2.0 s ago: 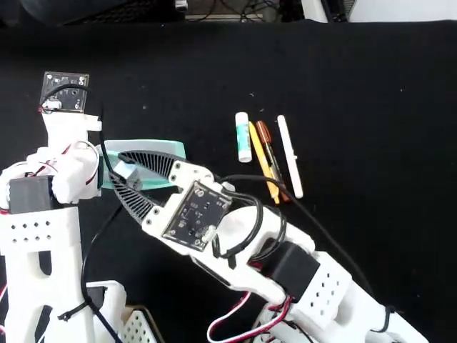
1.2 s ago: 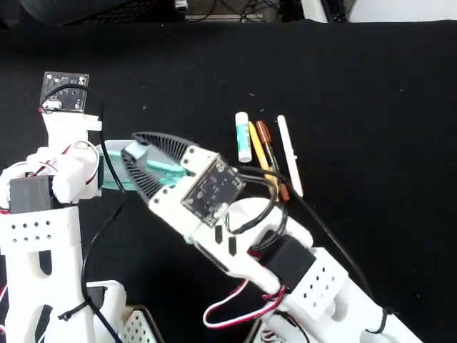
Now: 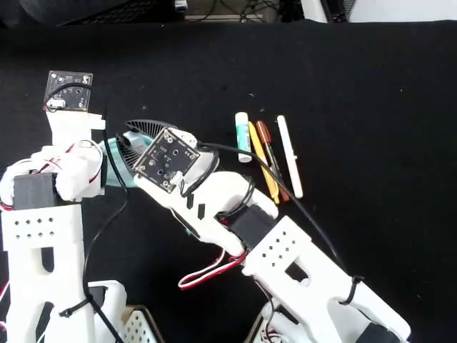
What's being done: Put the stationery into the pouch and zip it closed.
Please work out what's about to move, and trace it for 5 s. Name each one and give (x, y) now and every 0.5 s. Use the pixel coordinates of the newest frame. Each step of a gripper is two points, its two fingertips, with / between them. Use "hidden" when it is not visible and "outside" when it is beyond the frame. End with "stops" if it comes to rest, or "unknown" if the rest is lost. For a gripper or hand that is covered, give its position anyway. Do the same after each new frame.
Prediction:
white and green glue stick: (243, 137) (243, 137) (243, 137) (243, 137) (239, 137) (230, 137) (222, 137) hidden hidden hidden hidden
right gripper: (116, 134)/(125, 123) (123, 152)/(138, 133) (197, 125)/(224, 113) (242, 120)/(270, 113) (243, 139)/(260, 133) (238, 140)/(254, 134) (229, 140)/(248, 132) (222, 145)/(243, 135) (217, 151)/(240, 141) (219, 153)/(238, 144) (228, 175)/(244, 166)

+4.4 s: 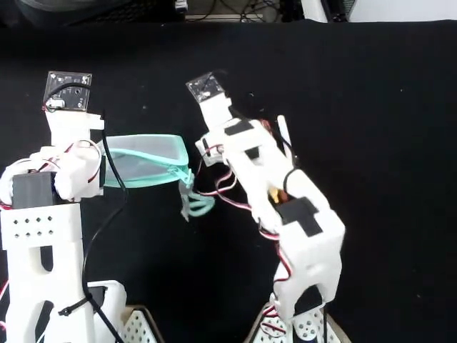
white and green glue stick: hidden hidden hidden hidden (243, 213) hidden hidden hidden (158, 173) (139, 168) (135, 175)
right gripper: (217, 149)/(236, 140) (226, 170)/(243, 162) (235, 192)/(250, 183) (243, 214)/(256, 205) (231, 207)/(244, 198) (231, 190)/(245, 181) (230, 174)/(245, 164) (184, 170)/(197, 154) (131, 172)/(143, 150) (114, 168)/(125, 147) (121, 181)/(130, 163)

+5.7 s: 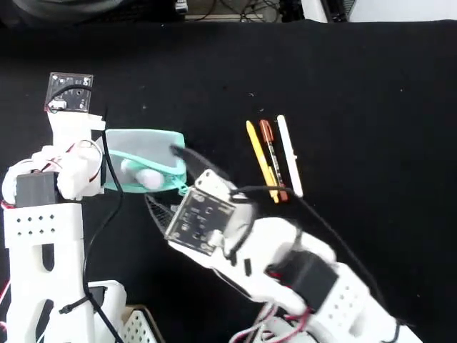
right gripper: (146, 194)/(170, 147) (216, 149)/(247, 119) (262, 152)/(288, 138) (258, 144)/(279, 134) (252, 141)/(269, 132) (254, 144)/(265, 139) (261, 165)/(271, 160) (254, 166)/(267, 160) (252, 165)/(266, 157) (257, 158)/(271, 151) (252, 150)/(266, 143)

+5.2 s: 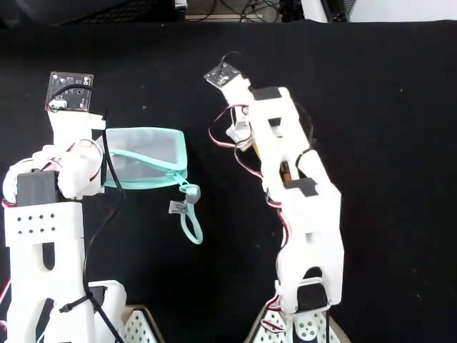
yellow pen: (264, 163) (262, 154) (269, 175) (274, 199) (272, 235) (272, 244) (271, 242) (253, 228) (207, 204) (161, 179) (149, 169)
right gripper: (250, 147)/(264, 139) (251, 143)/(259, 137) (256, 158)/(265, 153) (260, 179)/(269, 174) (257, 222)/(265, 216) (256, 230)/(264, 224) (255, 228)/(262, 222) (237, 217)/(245, 210) (193, 199)/(202, 188) (149, 182)/(159, 167) (135, 178)/(146, 158)

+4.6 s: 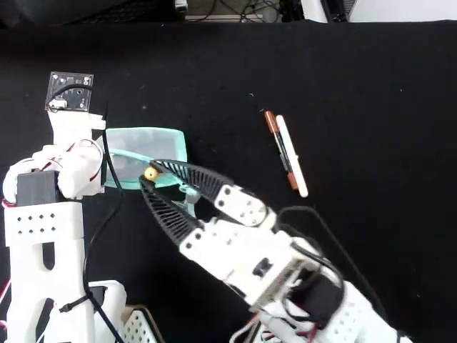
yellow pen: (152, 174) (148, 168) (143, 162) (142, 155) (144, 152) stops
brown capped marker: (281, 150) (281, 150) (281, 150) (281, 150) (281, 150) (281, 150) (281, 150) hidden (277, 151) (272, 190) (271, 228)
right gripper: (140, 178)/(150, 162) (134, 178)/(144, 158) (127, 178)/(139, 153) (144, 166)/(158, 135) (213, 146)/(234, 122) (272, 139)/(297, 130) (269, 128)/(289, 120) (265, 127)/(280, 120) (263, 129)/(273, 124) (257, 169)/(266, 164) (254, 209)/(263, 203)

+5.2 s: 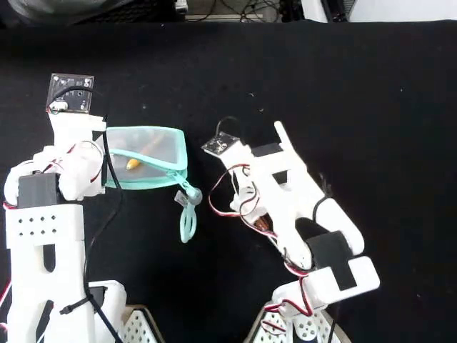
brown capped marker: (271, 236) (272, 239) hidden (180, 182) (164, 184) (152, 186) (147, 178) (138, 155) stops
right gripper: (255, 219)/(264, 213) (256, 222)/(264, 215) (233, 190)/(244, 180) (188, 181)/(201, 164) (147, 188)/(161, 167) (139, 193)/(150, 173) (145, 191)/(153, 170) (167, 172)/(181, 152) (272, 145)/(306, 132) (288, 142)/(311, 132) (278, 136)/(296, 127)

